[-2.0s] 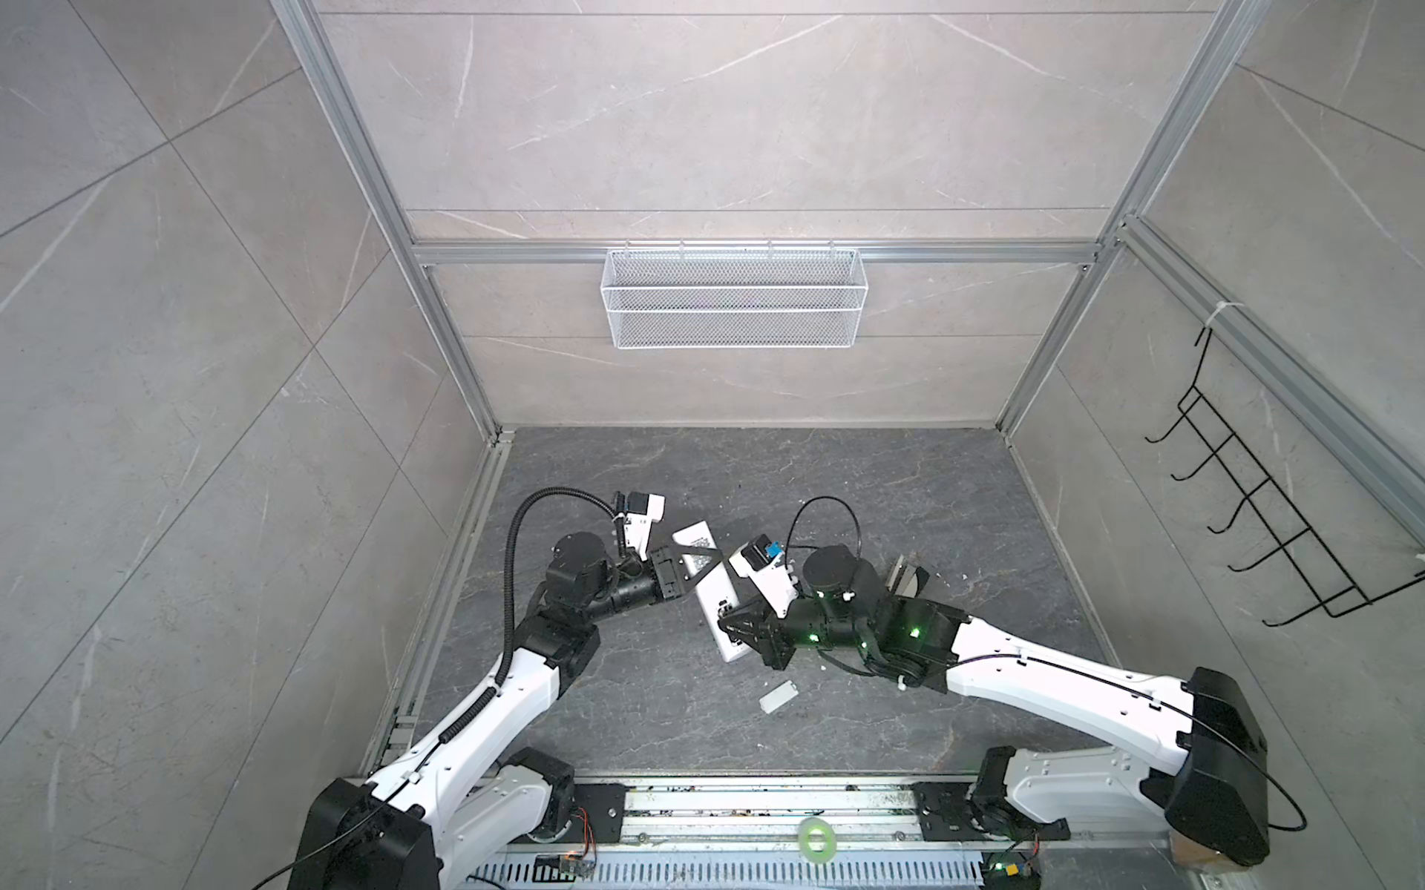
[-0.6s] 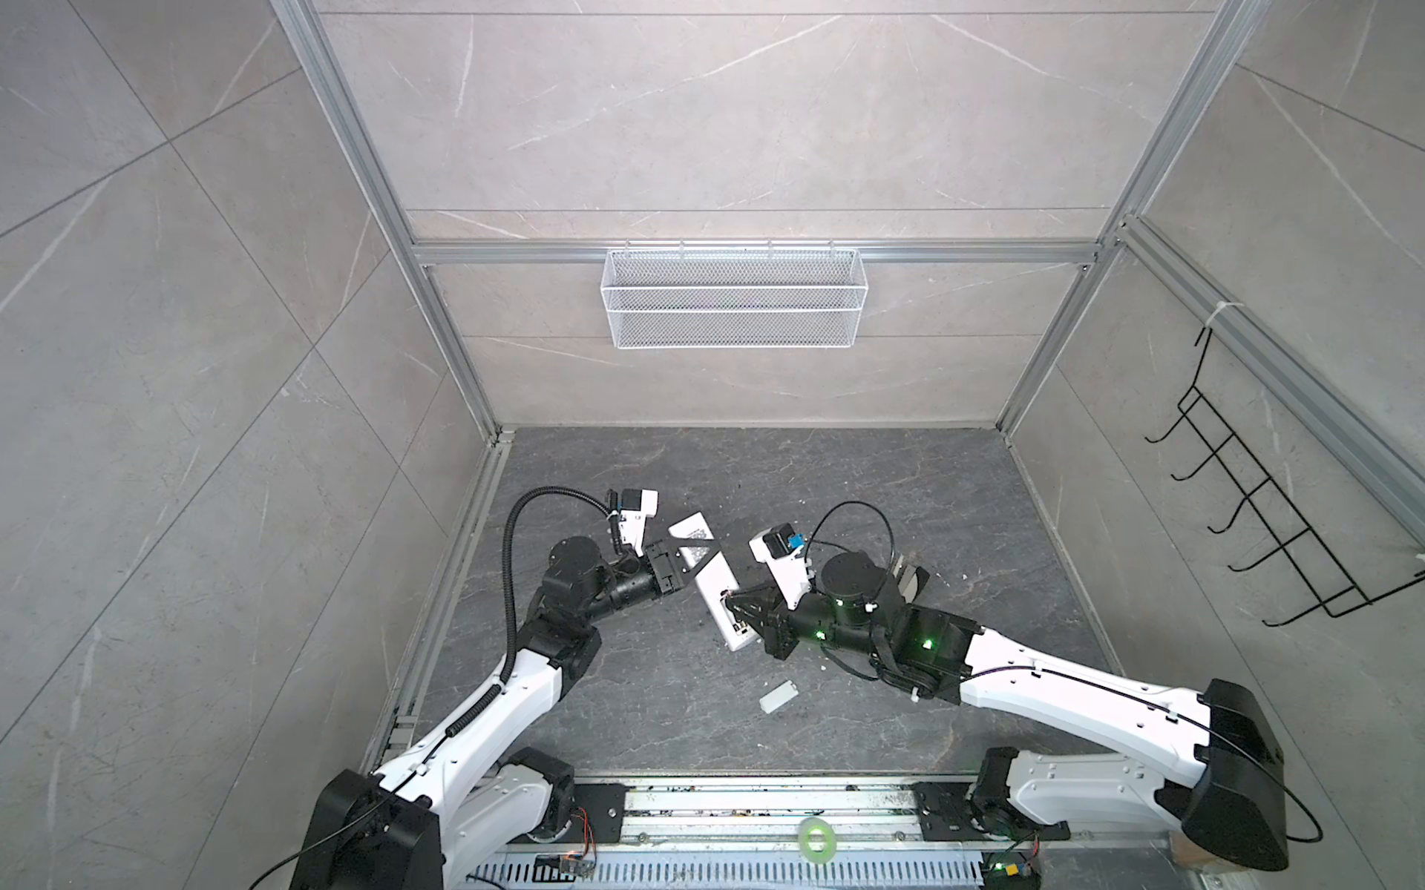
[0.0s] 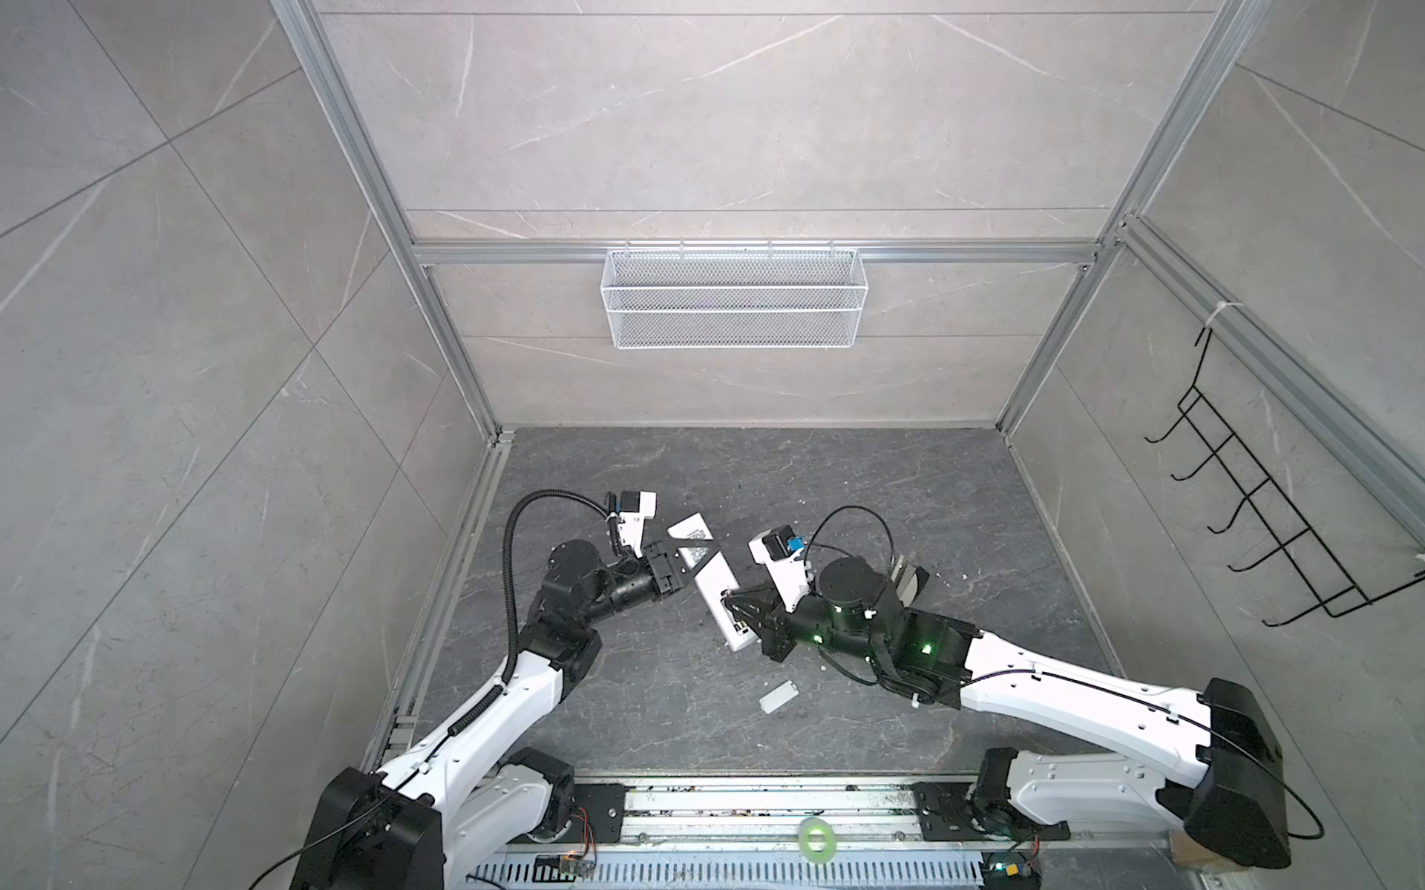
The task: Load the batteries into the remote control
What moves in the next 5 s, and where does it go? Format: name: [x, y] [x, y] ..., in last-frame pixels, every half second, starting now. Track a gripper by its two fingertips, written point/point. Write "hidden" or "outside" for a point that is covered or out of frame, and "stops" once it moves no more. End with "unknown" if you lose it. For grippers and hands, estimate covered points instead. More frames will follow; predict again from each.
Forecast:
white remote control: [712, 581] [710, 578] [710, 578] [708, 578] [708, 578] [710, 578] [710, 578] [716, 584] [717, 599] [717, 609] [717, 612]
small dark battery: [733, 612] [733, 610] [733, 610] [731, 610] [730, 610] [732, 610] [733, 610] [736, 613] [737, 630] [736, 643] [735, 647]
right gripper: [721, 596]/[730, 607] [721, 594]/[730, 605] [721, 594]/[730, 605] [721, 594]/[728, 605] [721, 594]/[728, 605] [723, 592]/[730, 607] [724, 592]/[730, 607] [738, 594]/[743, 607] [735, 613]/[741, 625] [729, 632]/[734, 643] [726, 641]/[730, 652]

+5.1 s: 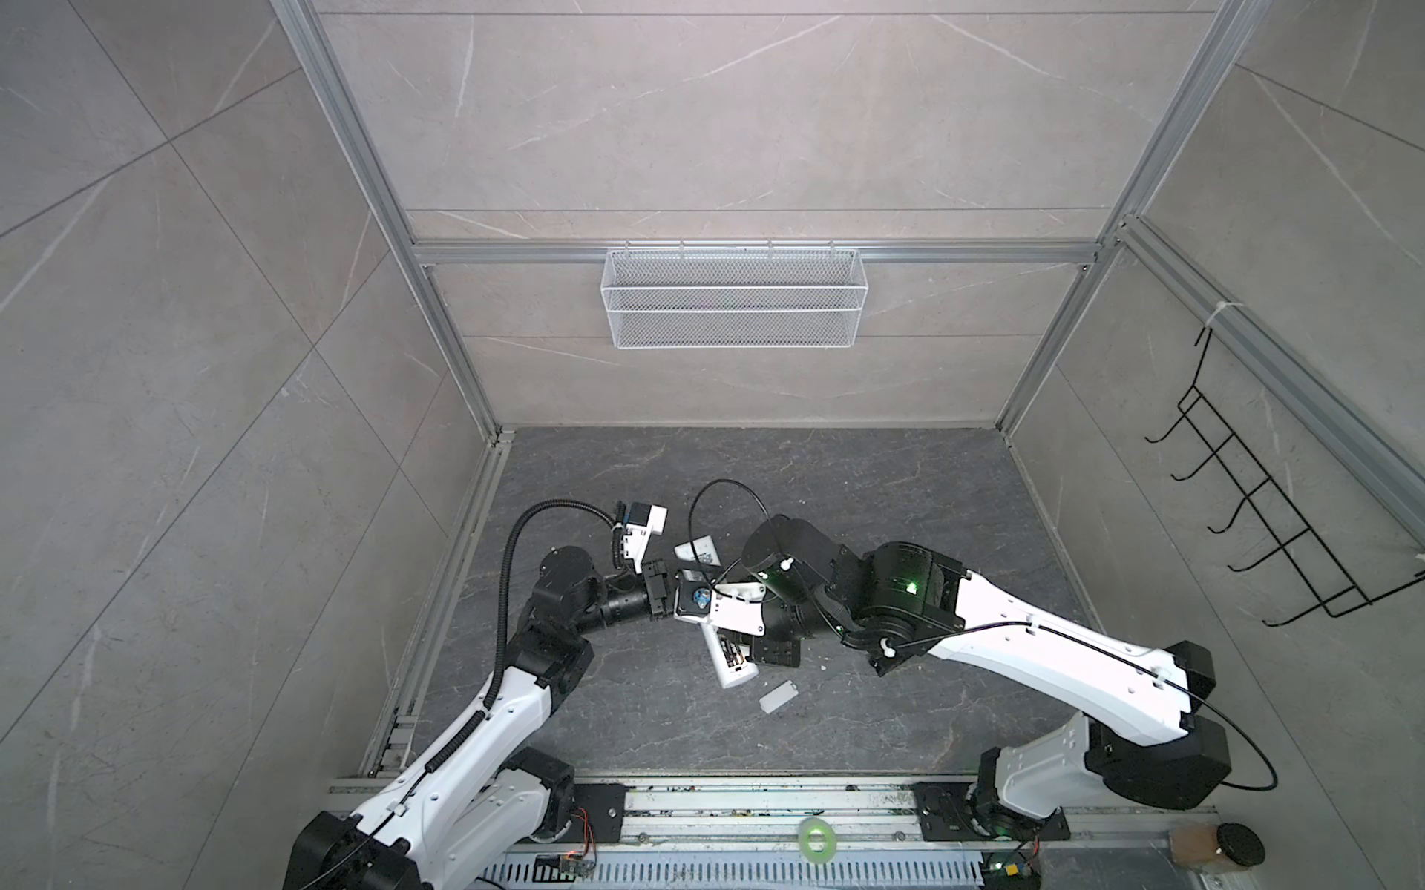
white remote control: [717, 612] [717, 612] [717, 612] [716, 611] [715, 610] [712, 607] [710, 603] [692, 616] [676, 632] stops
small dark battery: [735, 647] [735, 647] [735, 647] [734, 647] [733, 647] [730, 646] [728, 636] [712, 647] [695, 662] stops
left gripper: [721, 567]/[708, 583] [724, 567]/[710, 583] [724, 567]/[710, 583] [725, 567]/[711, 583] [726, 567]/[712, 583] [723, 564]/[709, 580] [717, 561]/[704, 576] [699, 578]/[686, 594] [684, 595]/[672, 610] stops
right gripper: [726, 641]/[730, 652] [726, 645]/[730, 654] [726, 645]/[730, 654] [726, 648]/[730, 657] [726, 652]/[730, 661] [727, 650]/[731, 659] [730, 630]/[735, 641] [759, 650]/[759, 670] [769, 692]/[774, 717] [751, 692]/[757, 717] [741, 694]/[769, 709]

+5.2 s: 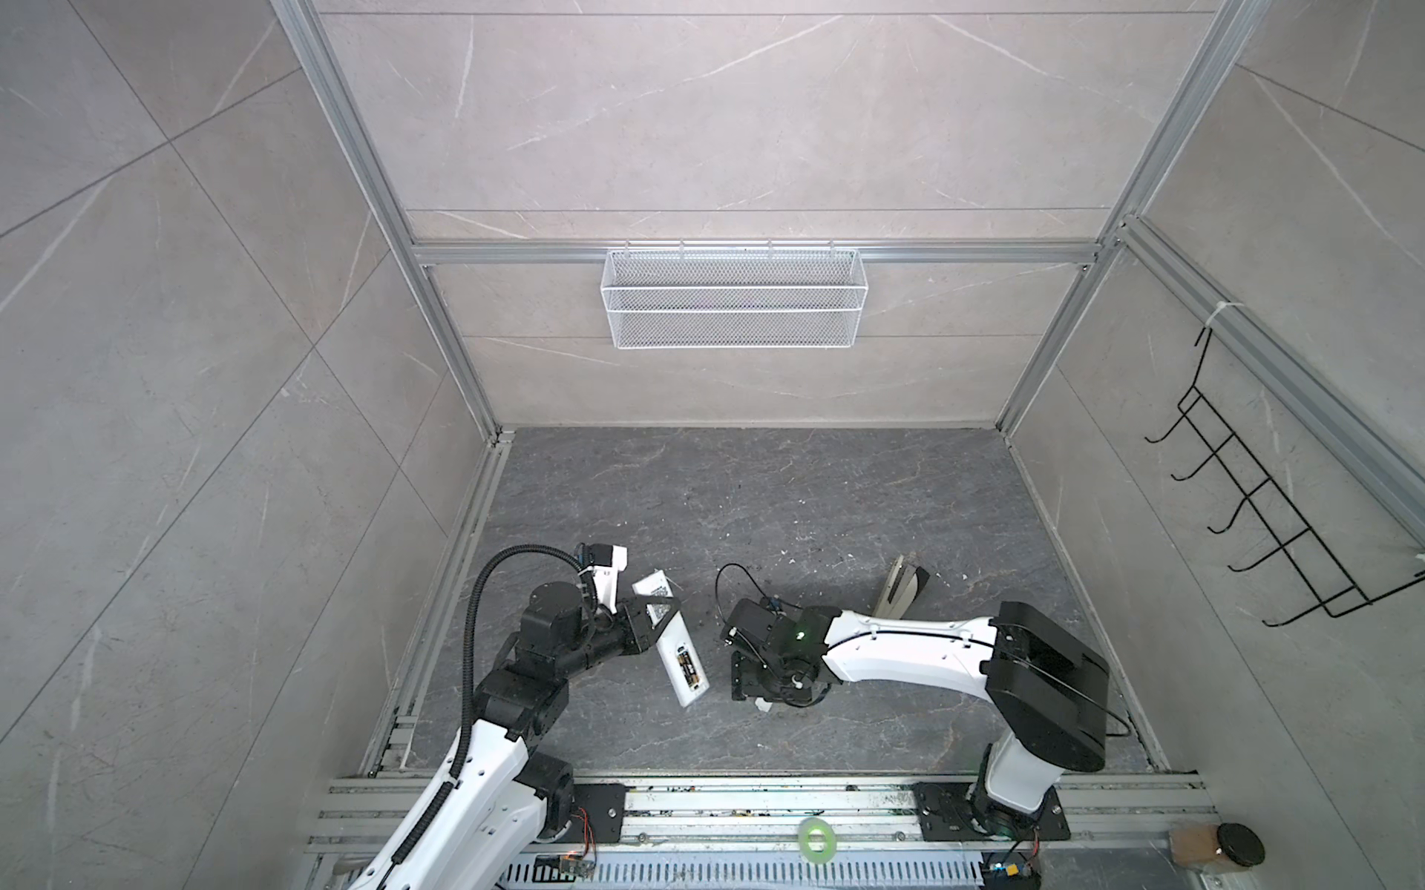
white battery cover: [768, 696] [763, 695] [759, 694] [757, 694] [759, 694] [757, 677] [742, 658] [704, 645] stops
right gripper: [737, 694]/[775, 705] [740, 696]/[776, 699] [741, 694]/[773, 692] [745, 690]/[769, 688] [748, 688]/[768, 686] [746, 673]/[767, 671] [731, 654]/[752, 653] [693, 634]/[711, 635] stops

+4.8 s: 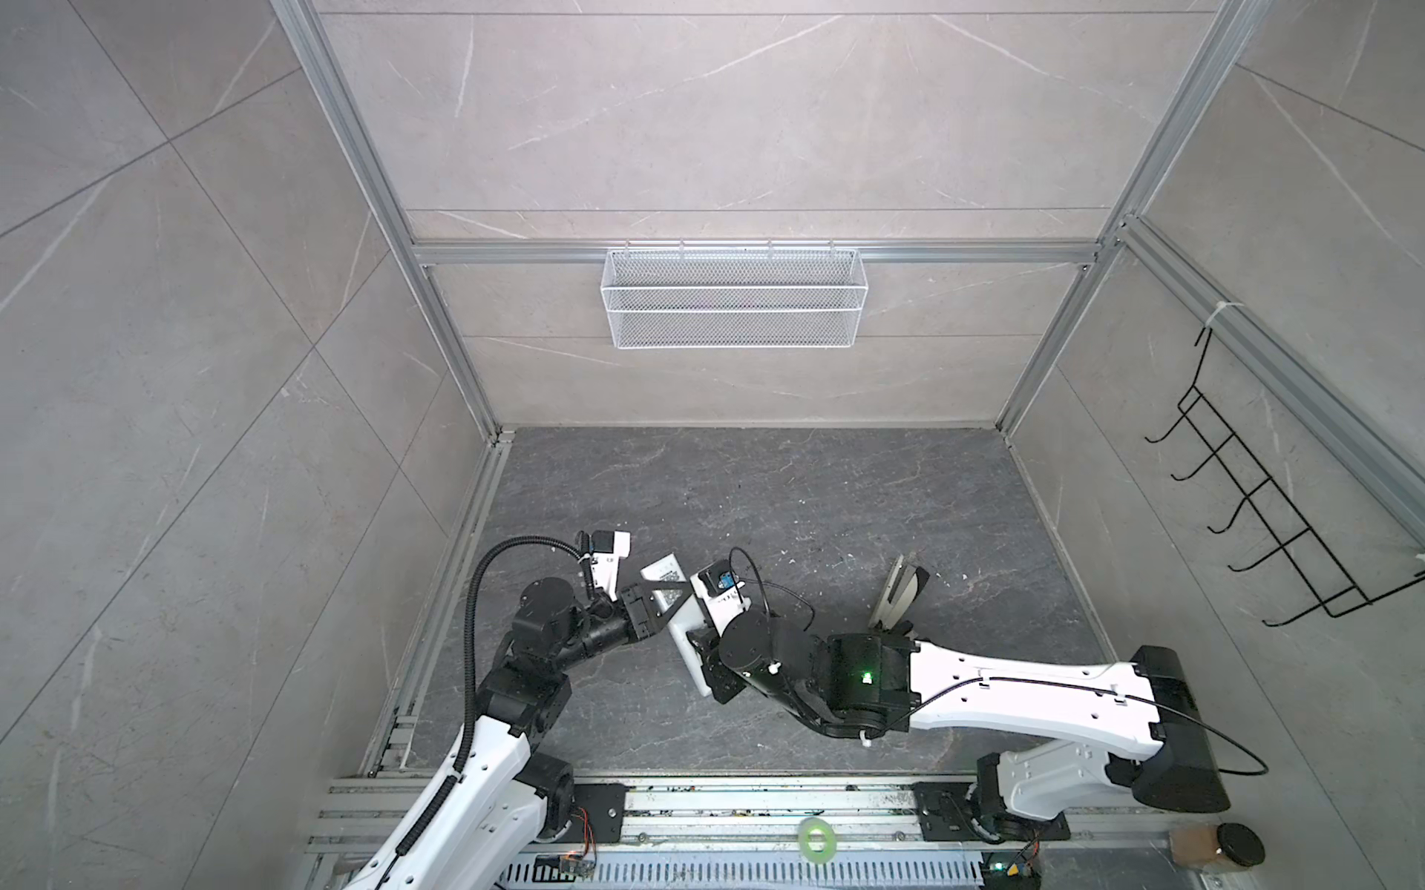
white remote control: [681, 625] [681, 624] [681, 623] [681, 624] [681, 625] [681, 625] [681, 625] [661, 627] [634, 630] [621, 627] [642, 613]
white battery cover: [697, 652] [697, 652] [697, 653] [698, 655] [699, 658] [699, 659] [699, 660] [675, 660] [641, 659] [612, 659] hidden
left gripper: [692, 585]/[679, 601] [692, 584]/[679, 599] [692, 583]/[679, 599] [692, 584]/[679, 600] [692, 585]/[679, 601] [692, 585]/[679, 601] [691, 585]/[677, 601] [673, 590]/[654, 602] [650, 596]/[623, 603] [635, 603]/[615, 603] [660, 590]/[637, 590]
right gripper: [688, 636]/[704, 639] [689, 638]/[705, 640] [691, 639]/[706, 641] [694, 640]/[708, 643] [696, 641]/[710, 645] [702, 644]/[714, 649] [705, 640]/[716, 646] [729, 638]/[741, 644] [762, 636]/[773, 643] [792, 639]/[800, 646] [797, 641]/[806, 647]

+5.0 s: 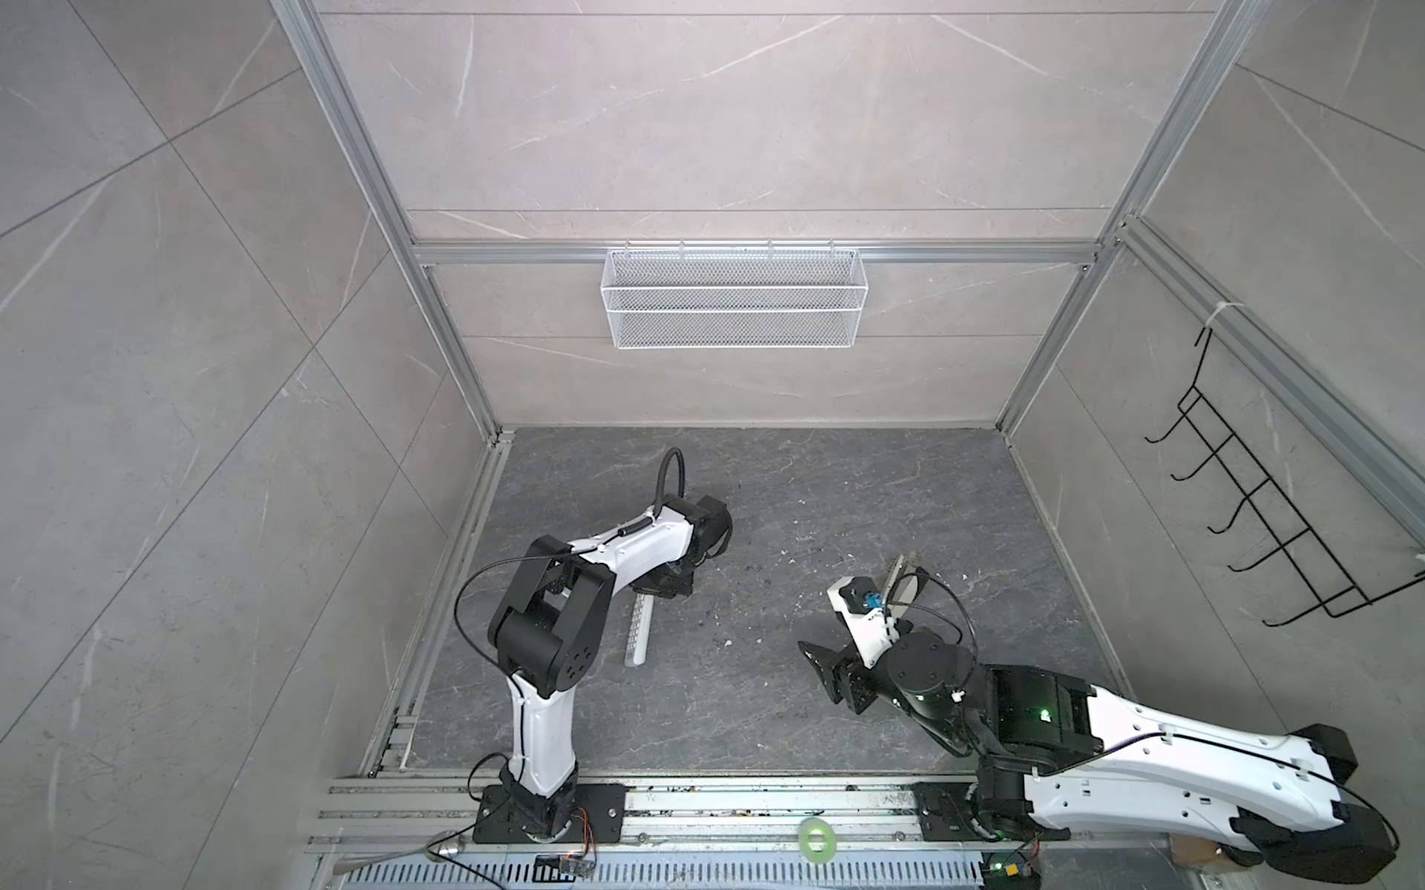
left gripper: [661, 590]/[639, 590] [672, 587]/[646, 585] [686, 592]/[655, 587] [692, 590]/[657, 587] [663, 576]/[632, 575] [617, 576]/[594, 576] [591, 590]/[570, 589] [598, 589]/[579, 585] [595, 577]/[578, 572] stops
right gripper: [797, 641]/[806, 647] [806, 632]/[815, 639] [822, 623]/[830, 632] [842, 616]/[851, 625] [864, 592]/[875, 595] [908, 567]/[919, 566] [942, 555]/[953, 551] [939, 561]/[950, 555] [925, 559]/[936, 553] [915, 556]/[927, 550] [907, 553]/[919, 548]

